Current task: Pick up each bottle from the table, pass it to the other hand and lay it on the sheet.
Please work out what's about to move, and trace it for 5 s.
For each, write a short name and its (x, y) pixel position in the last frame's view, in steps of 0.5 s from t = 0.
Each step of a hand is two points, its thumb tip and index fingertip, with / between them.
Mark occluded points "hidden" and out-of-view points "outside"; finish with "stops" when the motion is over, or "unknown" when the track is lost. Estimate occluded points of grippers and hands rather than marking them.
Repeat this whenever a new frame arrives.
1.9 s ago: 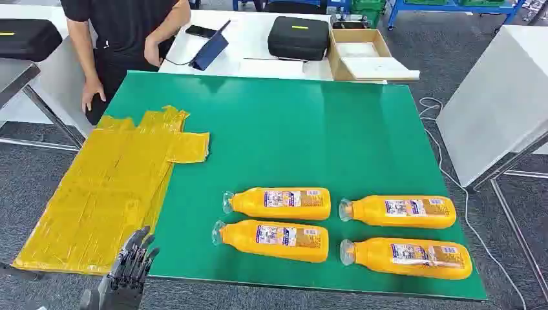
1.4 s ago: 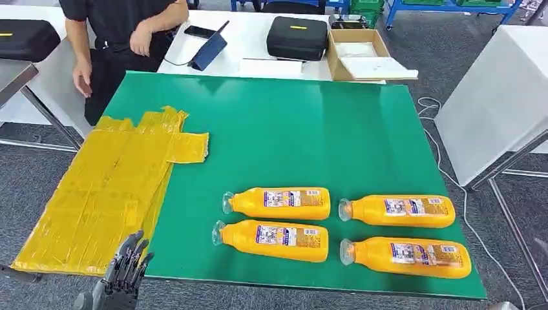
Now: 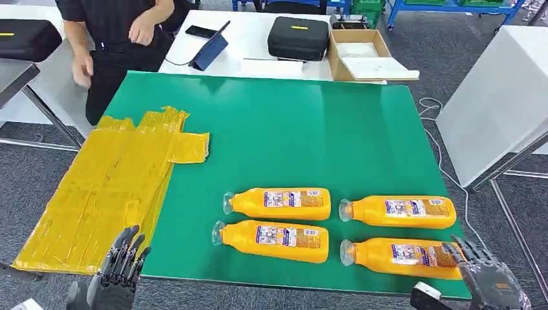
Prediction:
orange detergent bottle: (408, 258) (408, 258) (408, 258) (408, 255) (406, 248) (404, 249) (400, 242) (401, 241) (408, 245) (416, 250) (424, 254)
right robot hand: (450, 279)/(443, 243) (446, 276)/(443, 241) (443, 274)/(440, 241) (434, 271)/(432, 239) (424, 263)/(425, 229) (414, 256)/(420, 222) (408, 255)/(415, 224) (411, 257)/(415, 226) (425, 262)/(424, 226) (442, 269)/(435, 226) (459, 276)/(446, 225)
human hand on the left: (92, 73)/(88, 86) (108, 89)/(100, 102) (116, 93)/(110, 108) (121, 83)/(116, 96) (114, 79)/(108, 93) (100, 80)/(95, 92) (97, 81)/(94, 94) stops
human hand on the right: (151, 36)/(145, 45) (152, 55)/(148, 63) (155, 63)/(152, 70) (157, 63)/(155, 71) (155, 63)/(153, 72) (154, 65)/(151, 74) (153, 67)/(150, 76) (155, 66)/(151, 75) (155, 65)/(152, 73) stops

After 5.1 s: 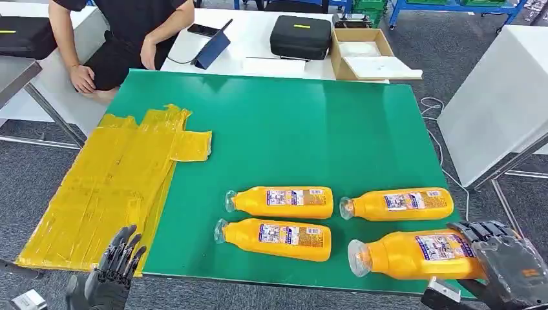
orange detergent bottle: (426, 255) (376, 201) (326, 148) (271, 124) (235, 124) (217, 142) (197, 147) (185, 154) (177, 162) (155, 167) (130, 163)
left robot hand: (145, 247)/(134, 225) (174, 215)/(164, 184) (204, 184)/(194, 143) (217, 175)/(201, 131) (221, 172)/(202, 127) (222, 171)/(201, 125) (215, 164)/(198, 119) (209, 167)/(190, 122) (202, 174)/(184, 138) (174, 171)/(158, 144) (156, 168)/(131, 147)
right robot hand: (462, 277)/(449, 225) (401, 225)/(397, 182) (340, 173)/(344, 138) (284, 151)/(294, 120) (251, 151)/(265, 122) (233, 166)/(247, 139) (214, 172)/(229, 144) (203, 179)/(217, 153) (197, 186)/(209, 160) (220, 189)/(226, 162) (299, 165)/(314, 126)
human hand on the left: (94, 80)/(93, 92) (122, 55)/(123, 66) (149, 30)/(153, 41) (186, 20)/(192, 31) (172, 24)/(176, 36) (146, 21)/(144, 35) (143, 23)/(139, 37) (143, 24)/(139, 38) (141, 25)/(139, 37) (134, 25)/(133, 34) (129, 29)/(130, 37)

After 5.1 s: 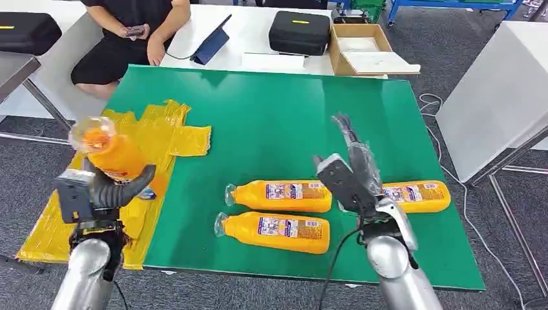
orange detergent bottle: (125, 162) (148, 166) (156, 172) (161, 170) (161, 170) (161, 170) (115, 139) (109, 48) (151, 57) stops
left robot hand: (153, 167)/(127, 147) (160, 182)/(154, 146) (163, 188)/(155, 152) (155, 187)/(140, 147) (97, 158)/(86, 140) (65, 170)/(53, 137) (63, 168)/(49, 135) (55, 148)/(54, 124) (47, 142)/(53, 122) stops
right robot hand: (316, 158)/(335, 117) (350, 156)/(354, 117) (349, 170)/(354, 131) (350, 195)/(357, 158) (423, 234)/(422, 197) (458, 247)/(458, 204) (454, 229)/(462, 188) (420, 218)/(429, 188) (405, 212)/(412, 183) stops
human hand on the left: (128, 30)/(130, 38) (131, 31)/(134, 41) (131, 33)/(131, 44) (131, 38)/(128, 48) (93, 81)/(88, 92) (139, 147)/(114, 164) (110, 114)/(88, 135) (126, 69)/(134, 83) (148, 78)/(146, 93) (102, 71)/(96, 83) (187, 33)/(193, 35)
human hand on the right: (163, 56)/(158, 65) (163, 57)/(158, 66) (150, 52)/(145, 61) (128, 44)/(122, 53) (158, 57)/(153, 64) (159, 56)/(155, 64) (156, 55)/(152, 63) (157, 58)/(152, 66) (158, 55)/(152, 63) stops

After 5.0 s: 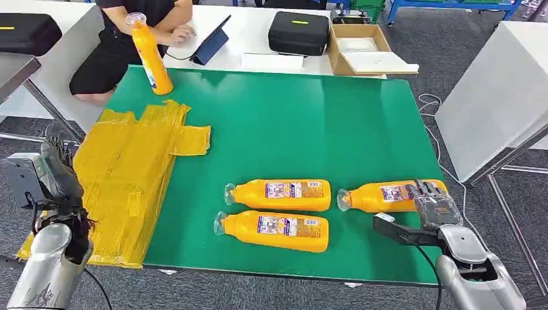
left robot hand: (46, 143)/(54, 123) (42, 154)/(49, 134) (46, 153)/(54, 133) (49, 152)/(59, 132) (53, 150)/(64, 129) (58, 143)/(68, 123) (62, 141)/(72, 121) (62, 141)/(73, 122) (58, 151)/(68, 132) (53, 154)/(65, 135) (39, 163)/(51, 143)
right robot hand: (402, 212)/(408, 185) (404, 214)/(412, 187) (400, 212)/(409, 184) (396, 210)/(407, 181) (391, 208)/(402, 178) (384, 207)/(394, 177) (393, 207)/(403, 177) (400, 206)/(410, 175) (397, 206)/(406, 174) (387, 204)/(395, 172) (376, 201)/(380, 170)
human hand on the left: (187, 33)/(193, 35) (188, 35)/(196, 40) (188, 36)/(195, 42) (188, 37)/(195, 45) (188, 38)/(194, 47) (187, 38)/(192, 48) (174, 38)/(177, 47) (126, 39)/(122, 50) (131, 50)/(131, 64) (111, 70)/(103, 84) (91, 81)/(80, 92)
human hand on the right: (154, 53)/(150, 63) (154, 53)/(150, 63) (154, 53)/(150, 63) (154, 53)/(150, 63) (154, 53)/(150, 63) (154, 53)/(150, 63) (149, 52)/(146, 63) (130, 50)/(133, 63) (131, 52)/(134, 64) (133, 52)/(135, 64) (140, 54)/(141, 65)

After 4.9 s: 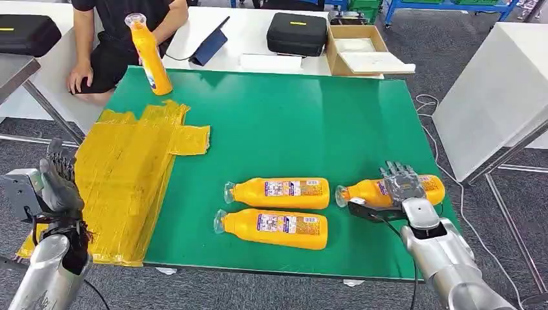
orange detergent bottle: (392, 193) (390, 193) (390, 197) (385, 201) (380, 204) (377, 203) (381, 203) (393, 212) (405, 226) (417, 233) (418, 236)
left robot hand: (45, 159)/(56, 140) (23, 173)/(35, 153) (29, 168)/(41, 147) (34, 163)/(45, 141) (37, 157)/(48, 135) (36, 148)/(47, 127) (37, 144)/(48, 123) (46, 146)/(57, 126) (58, 148)/(70, 127) (68, 144)/(80, 125) (75, 140)/(87, 121)
right robot hand: (377, 200)/(381, 168) (374, 204)/(378, 178) (373, 207)/(377, 181) (367, 211)/(372, 185) (363, 214)/(366, 188) (360, 214)/(362, 184) (369, 215)/(369, 184) (384, 225)/(386, 193) (399, 238)/(404, 204) (421, 245)/(432, 212) (429, 236)/(441, 196)
human hand on the left: (91, 81)/(80, 92) (93, 81)/(82, 92) (92, 82)/(82, 94) (86, 89)/(76, 99) (80, 94)/(70, 103) stops

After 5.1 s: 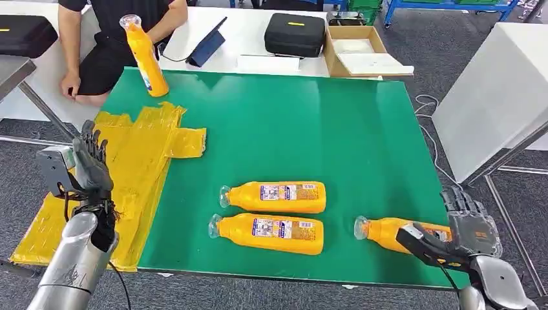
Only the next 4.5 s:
left robot hand: (77, 140)/(89, 121) (78, 137)/(90, 119) (75, 138)/(87, 120) (77, 139)/(89, 121) (80, 140)/(92, 123) (81, 142)/(93, 125) (80, 145)/(92, 126) (79, 146)/(91, 127) (81, 141)/(93, 122) (88, 132)/(99, 114)
right robot hand: (431, 234)/(443, 193) (424, 247)/(427, 206) (418, 259)/(415, 217) (451, 270)/(457, 230) (484, 281)/(499, 244) (508, 287)/(530, 252) (496, 273)/(518, 238) (479, 260)/(497, 224) (453, 249)/(464, 209) (434, 241)/(442, 203)

